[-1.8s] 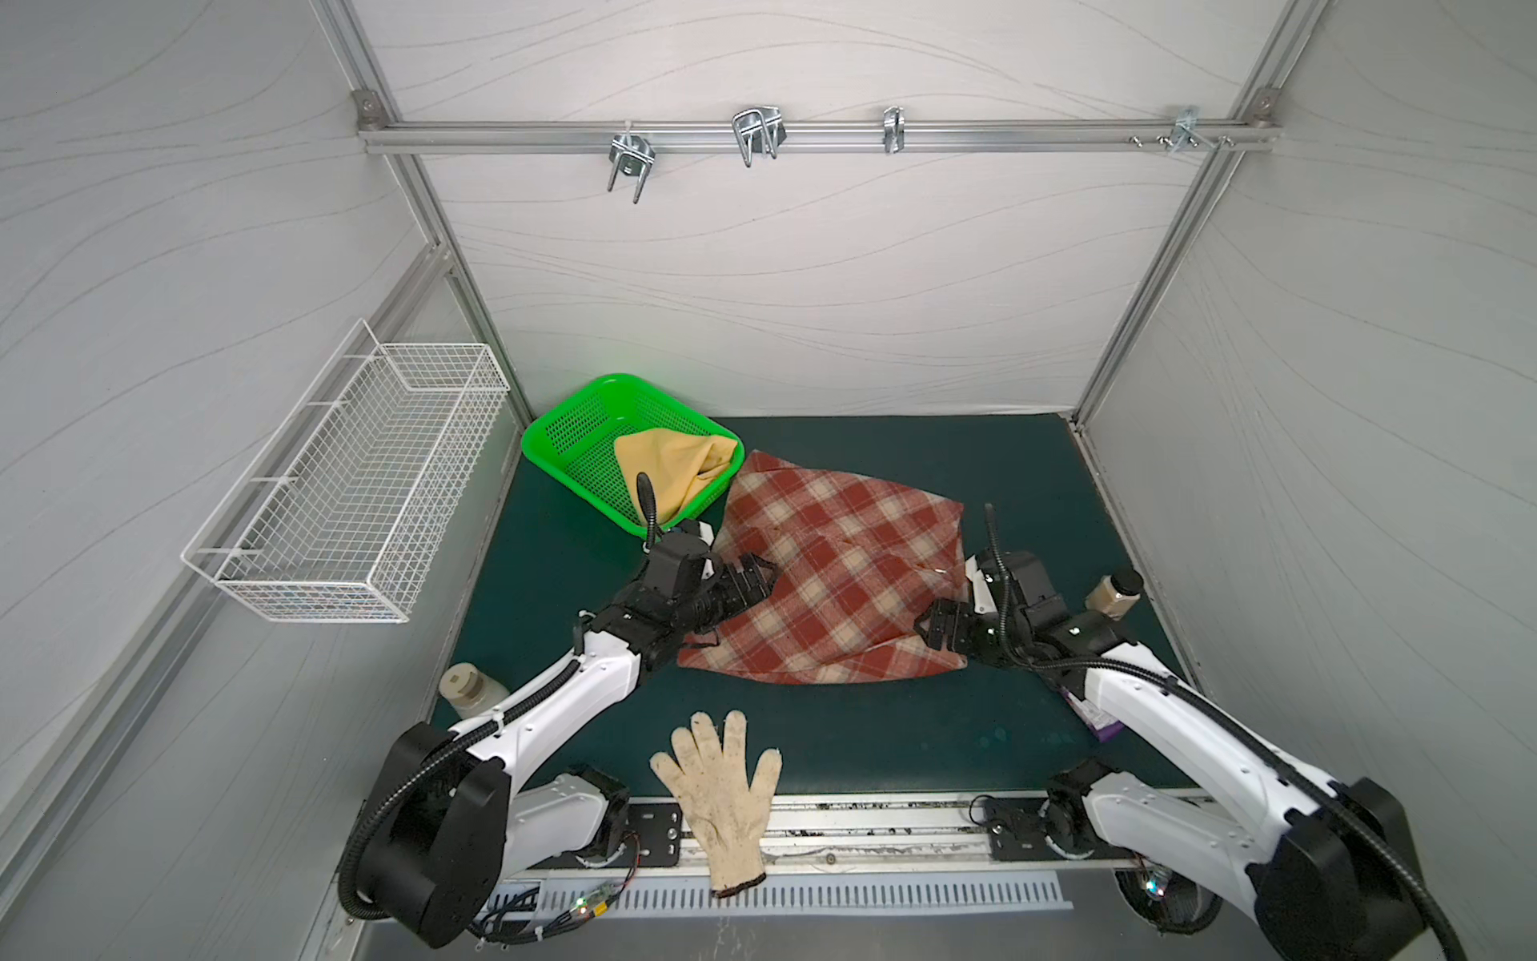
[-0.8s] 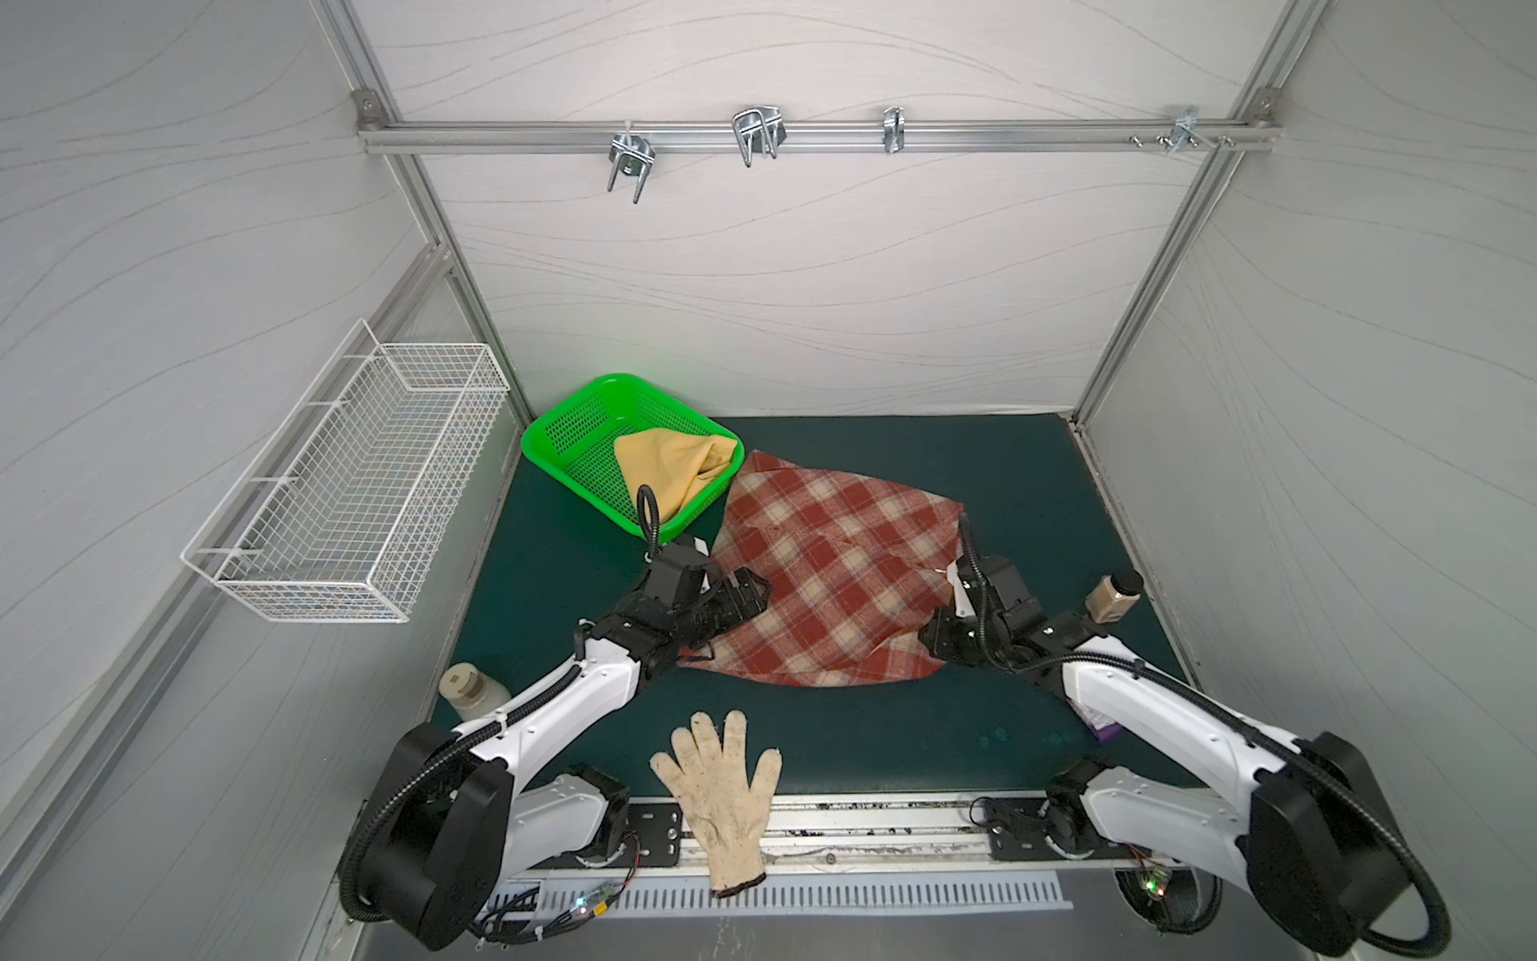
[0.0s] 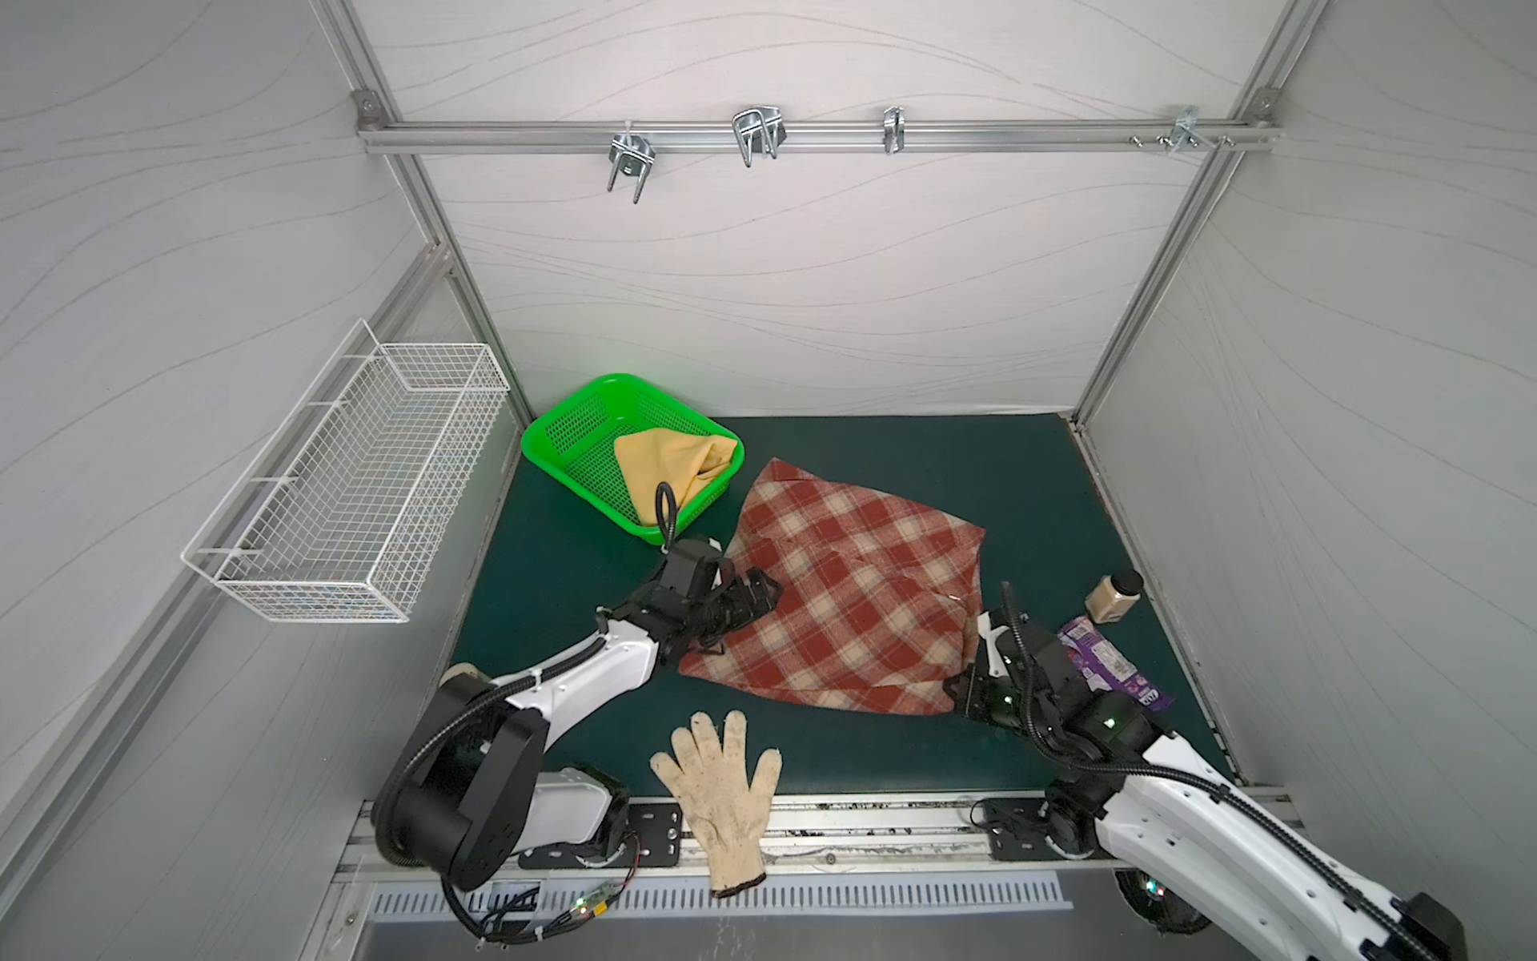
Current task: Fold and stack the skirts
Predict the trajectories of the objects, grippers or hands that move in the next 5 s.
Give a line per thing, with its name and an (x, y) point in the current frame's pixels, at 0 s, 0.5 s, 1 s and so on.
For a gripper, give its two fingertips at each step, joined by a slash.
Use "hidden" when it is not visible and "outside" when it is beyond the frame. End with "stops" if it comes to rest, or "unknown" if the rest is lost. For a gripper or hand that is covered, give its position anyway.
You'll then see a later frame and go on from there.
red plaid skirt: (845, 596) (845, 605) (850, 622) (850, 622) (850, 622) (850, 620) (850, 605) (850, 557) stops
robot's left gripper: (738, 616)/(781, 590) (820, 535)/(859, 511) (827, 537)/(865, 513) (817, 540)/(857, 515) (797, 568)/(836, 542) (770, 624)/(811, 597) (781, 567)/(815, 539) (780, 519)/(812, 489) (764, 522)/(797, 488) (746, 619)/(786, 589) (751, 614)/(790, 585)
robot's right gripper: (946, 686)/(948, 687) (944, 705)/(946, 706) (950, 743)/(952, 743) (914, 673)/(961, 679) (916, 589)/(969, 610) (892, 575)/(940, 596) (869, 516)/(911, 539) (863, 468)/(900, 492) (871, 487)/(916, 505) (894, 606)/(946, 619) (916, 610)/(970, 626)

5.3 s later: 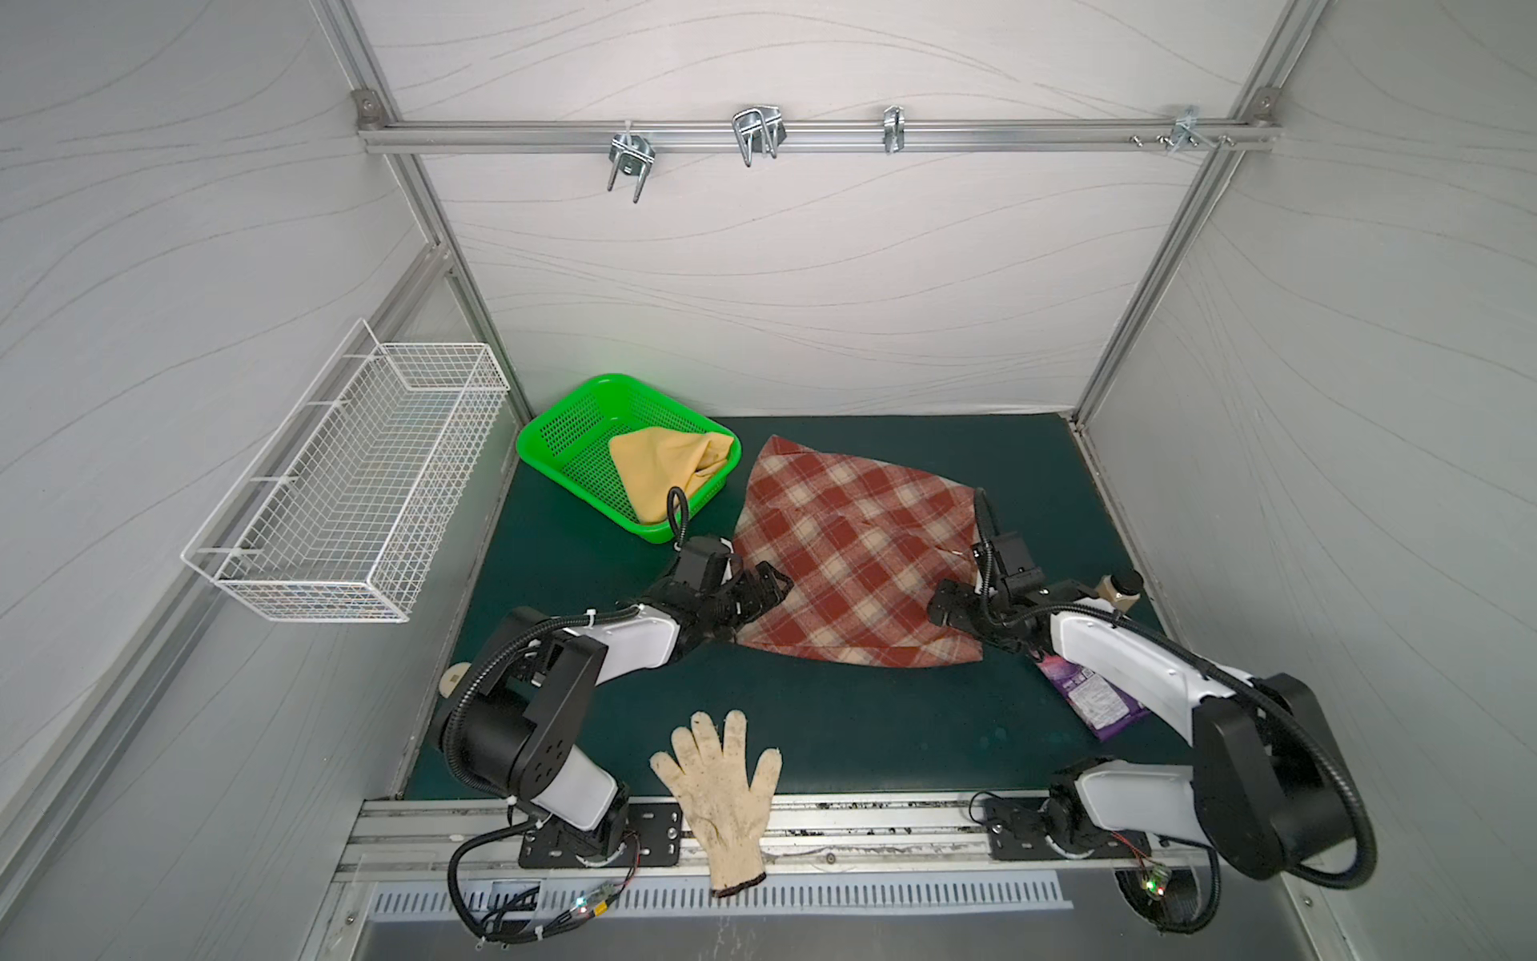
red plaid skirt: (850, 557) (850, 557) (850, 557) (851, 559) (855, 567) (860, 580) (862, 593) stops
robot's left gripper: (752, 612)/(791, 584) (750, 611)/(789, 583) (749, 611)/(787, 583) (747, 610)/(785, 582) (739, 615)/(778, 585) (724, 618)/(764, 587) (726, 620)/(767, 589) (807, 539)/(848, 514) (866, 537)/(905, 514) (886, 548)/(929, 526) (880, 550)/(925, 530)
robot's right gripper: (928, 608)/(980, 628) (921, 606)/(966, 625) (933, 604)/(948, 611) (944, 596)/(946, 597) (949, 613)/(951, 614) (951, 667)/(953, 668) (949, 698)/(951, 699) stops

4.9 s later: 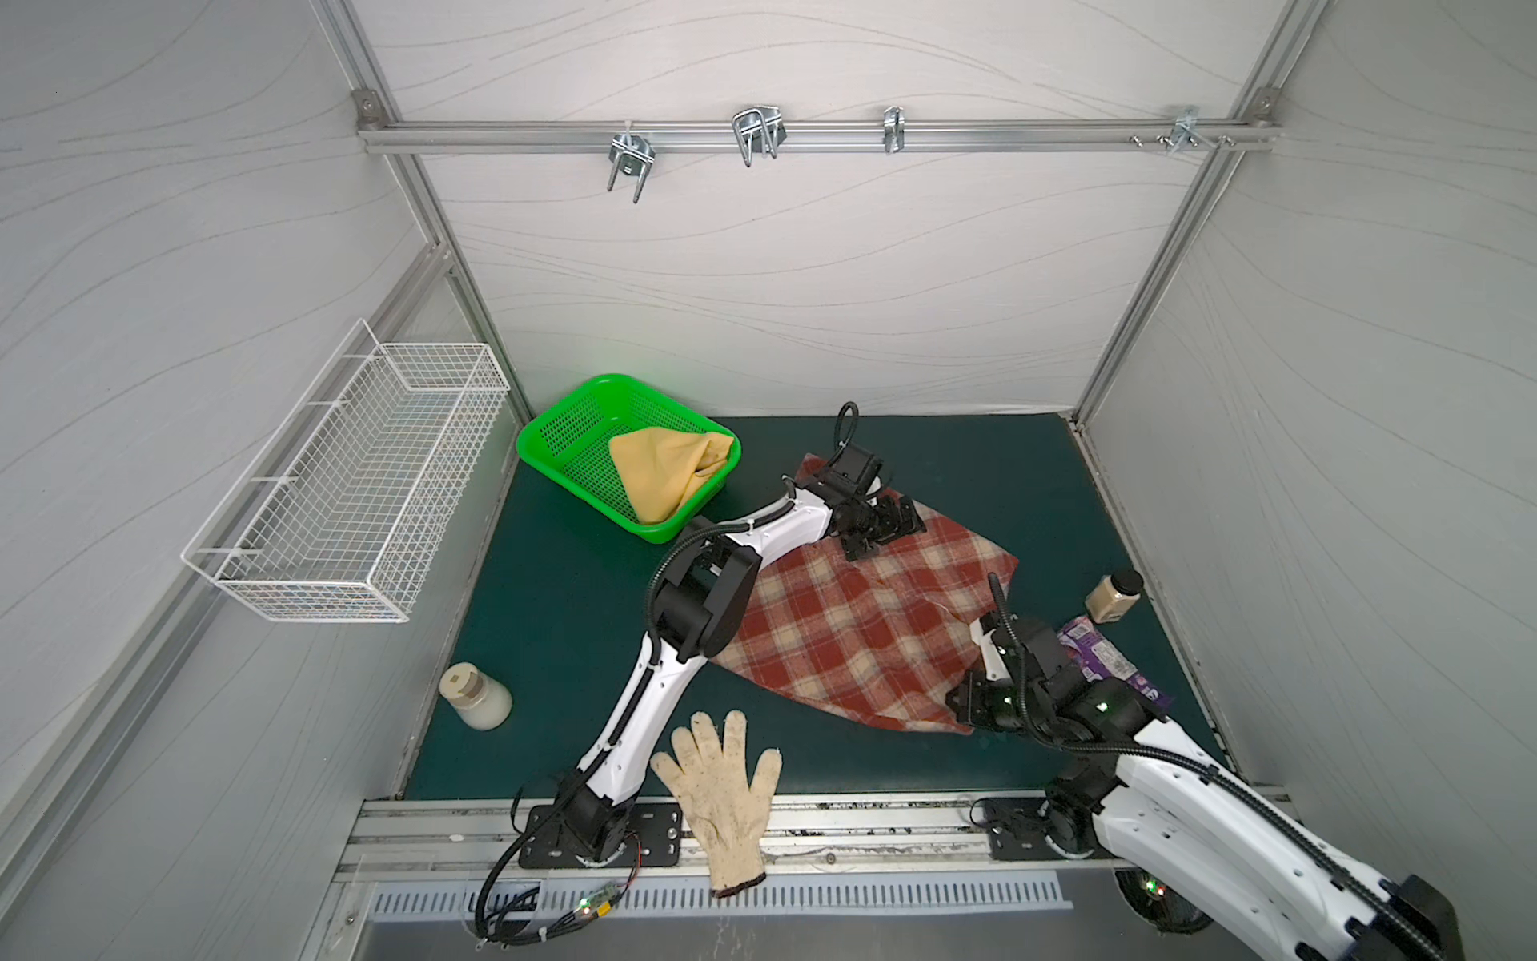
robot's left gripper: (881, 549)/(926, 530) (880, 550)/(925, 531) (880, 550)/(925, 531) (880, 550)/(925, 531) (879, 549)/(923, 530) (867, 545)/(910, 524) (792, 548)/(839, 521) (686, 664)/(728, 625) (686, 678)/(719, 643) (695, 669)/(717, 647) (703, 646)/(705, 644)
robot's right gripper: (947, 701)/(949, 702) (933, 727)/(964, 732) (901, 669)/(956, 676) (865, 694)/(918, 694) (845, 732)/(899, 724) (854, 756)/(906, 744) (868, 709)/(928, 687) (876, 715)/(936, 689) (875, 717)/(933, 692) stops

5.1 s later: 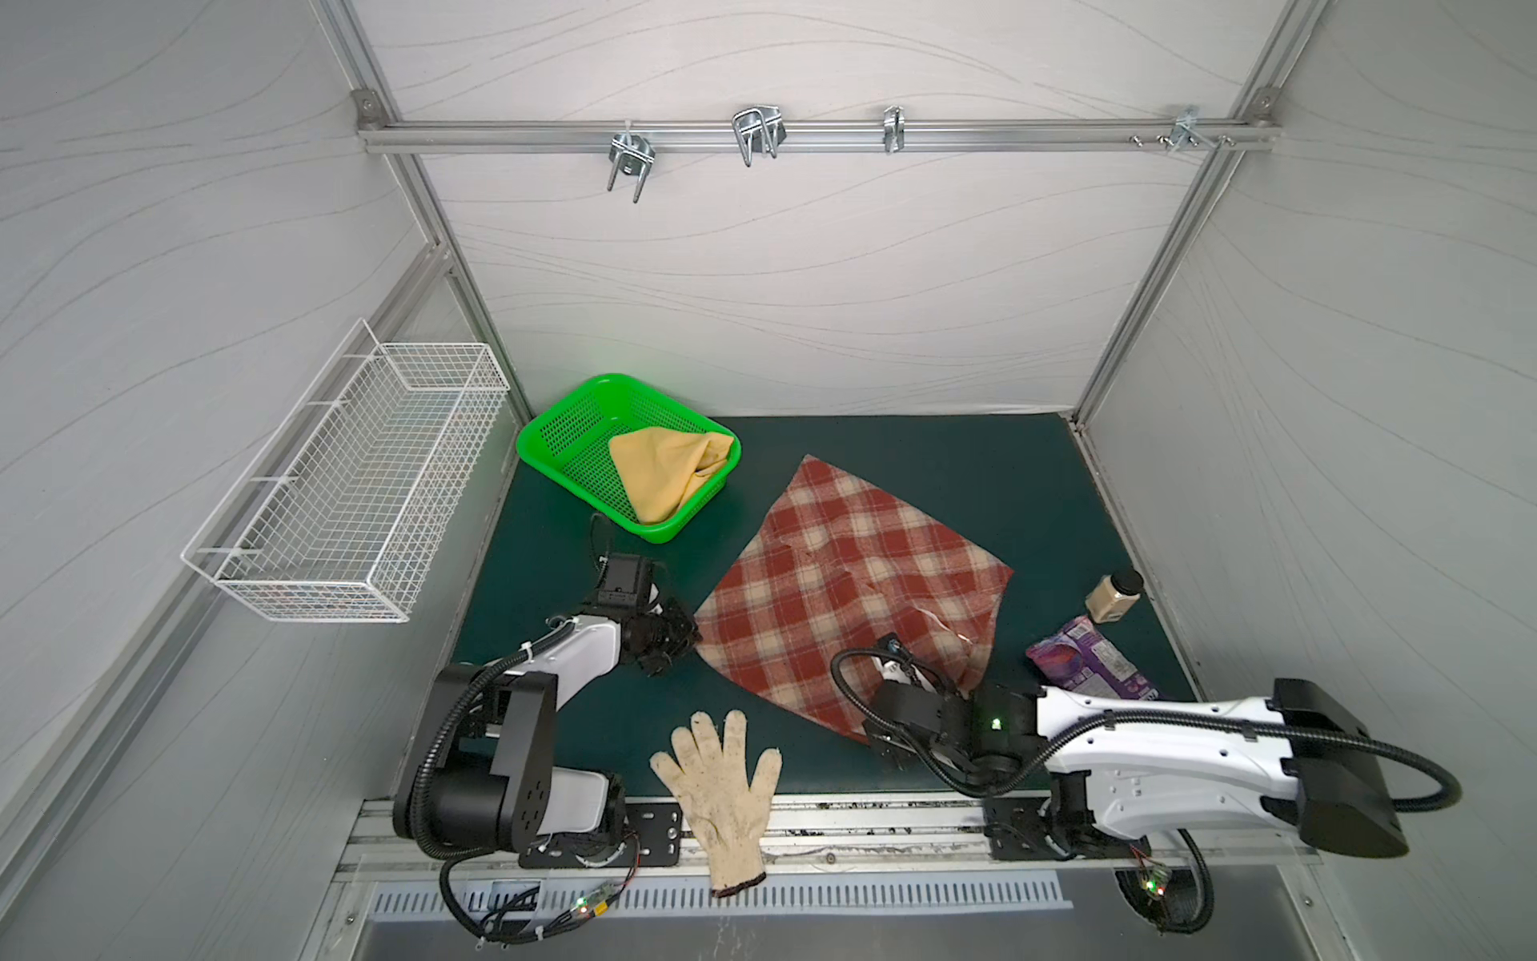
red plaid skirt: (853, 603) (826, 598) (821, 596) (821, 596) (819, 596) (800, 600) (776, 622) (775, 629) (779, 628) stops
robot's left gripper: (697, 640)/(698, 639) (667, 602)/(668, 601) (663, 587)/(664, 586) (662, 589)/(663, 587) (659, 587)/(659, 586) (641, 558)/(642, 557) (623, 536)/(624, 535) (655, 505)/(656, 504) (685, 510)/(686, 509) (726, 491)/(732, 486) (733, 504)/(752, 486)
robot's right gripper: (870, 729)/(923, 700) (822, 741)/(857, 705) (826, 759)/(854, 726) (835, 747)/(842, 739) (842, 745)/(843, 743) (817, 735)/(818, 733) (809, 739)/(810, 737) (844, 724)/(845, 723) (868, 691)/(869, 691) (885, 675)/(886, 675) (888, 666)/(889, 666)

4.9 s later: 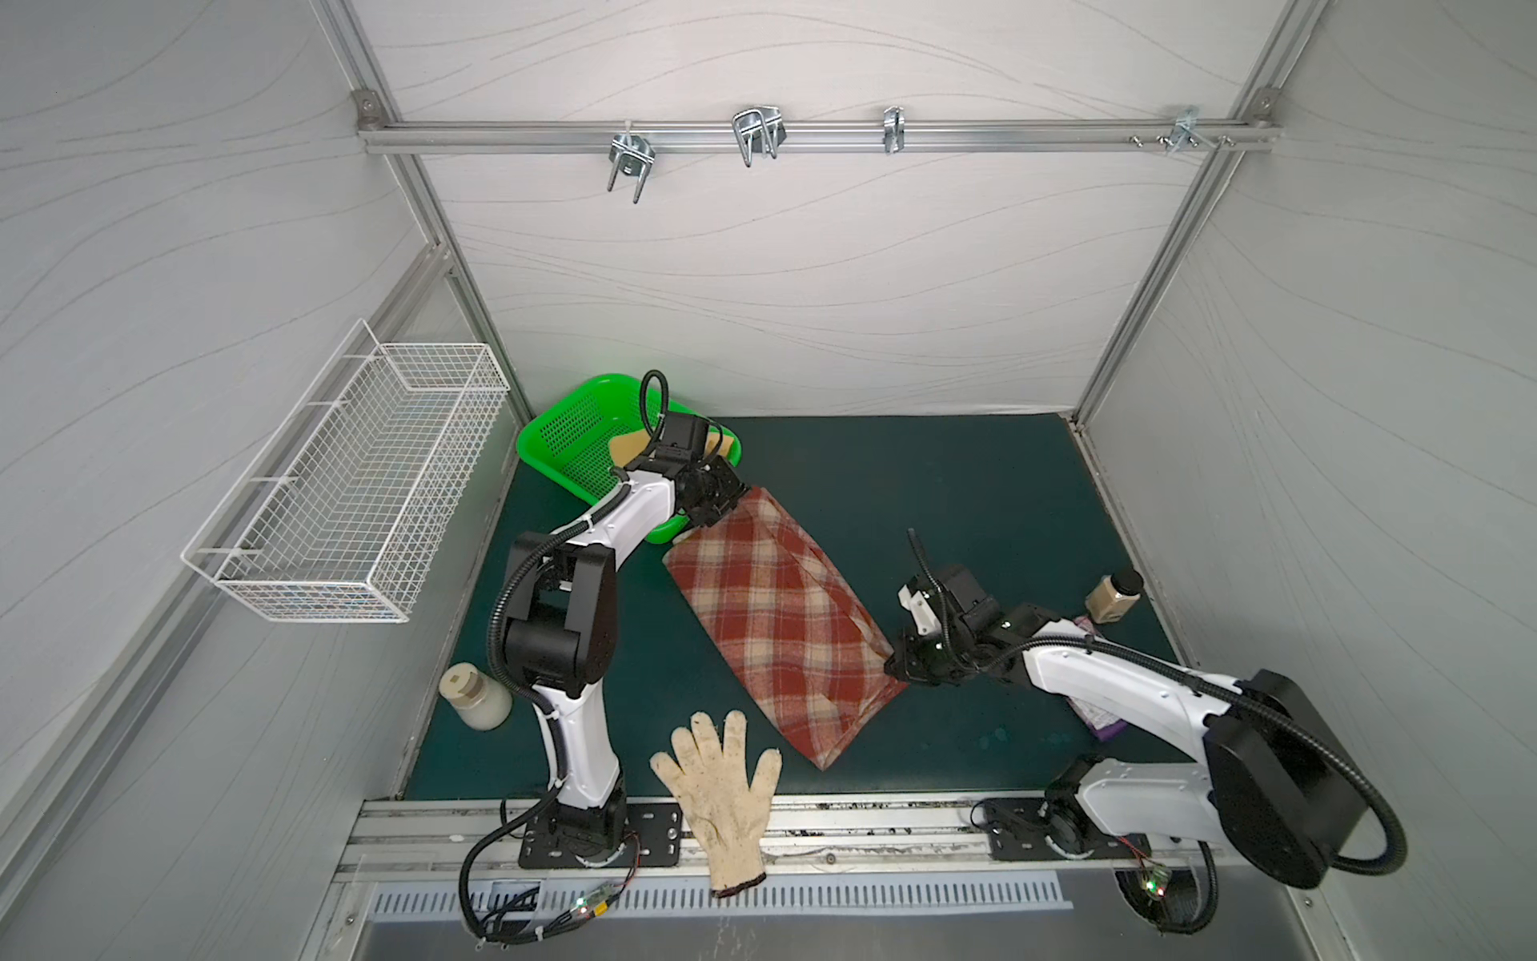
red plaid skirt: (785, 622) (788, 620) (790, 620) (792, 618) (800, 602) (814, 574) (837, 558) (848, 559) stops
robot's left gripper: (732, 506)/(751, 488) (729, 511)/(753, 488) (717, 571)/(755, 539) (710, 590)/(747, 559) (715, 592)/(751, 557) (728, 622)/(767, 588) (729, 622)/(768, 589) (752, 559)/(794, 530) (770, 562)/(813, 535) stops
robot's right gripper: (886, 669)/(888, 669) (889, 654)/(906, 659) (843, 636)/(892, 635) (833, 677)/(886, 679) (850, 621)/(897, 635) (847, 537)/(889, 556) (894, 526)/(941, 544) (921, 512)/(970, 532) (932, 554)/(977, 575) (934, 578)/(978, 599) (940, 584)/(982, 605)

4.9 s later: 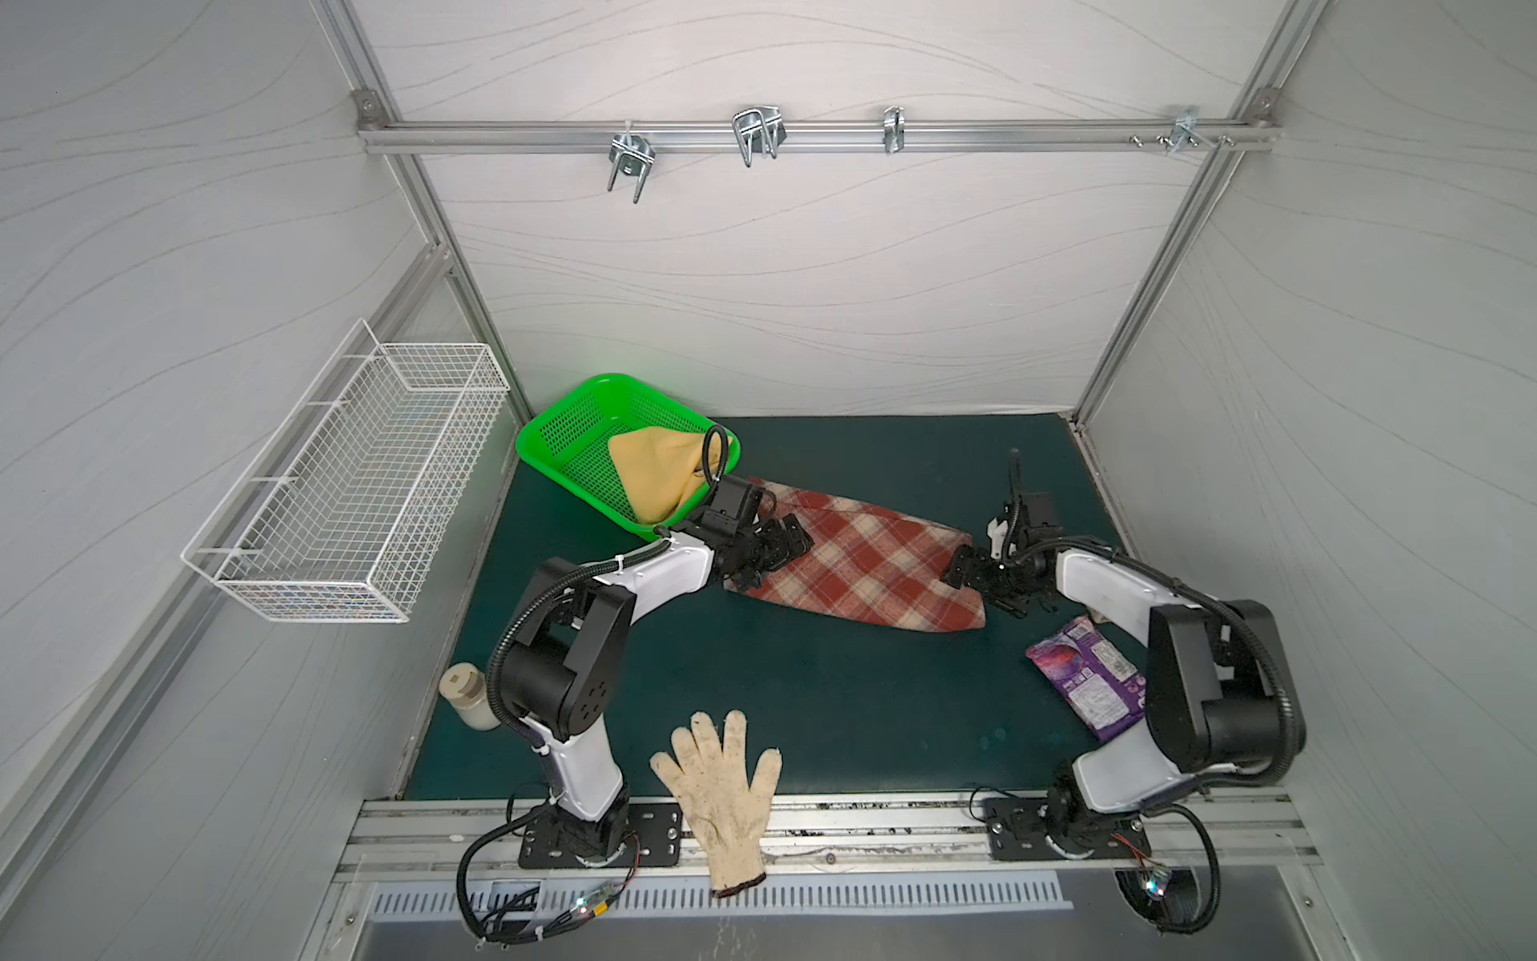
red plaid skirt: (857, 560) (857, 560) (853, 557) (875, 552) (889, 545) (873, 544) (845, 548) (841, 550) (838, 553) (833, 553) (824, 553)
robot's left gripper: (770, 570)/(813, 543) (770, 570)/(813, 543) (771, 567)/(814, 541) (778, 567)/(822, 542) (792, 574)/(835, 550) (793, 572)/(836, 549) (793, 573)/(836, 550) (791, 577)/(833, 555) (779, 592)/(821, 569) stops
robot's right gripper: (942, 578)/(985, 599) (939, 576)/(967, 591) (943, 579)/(945, 580) (971, 552)/(975, 553) (973, 521)/(977, 522) (928, 512)/(932, 512) (855, 503)/(859, 505) (830, 517)/(834, 518) (824, 521)/(827, 523) (810, 528)/(814, 530) (791, 533)/(801, 539)

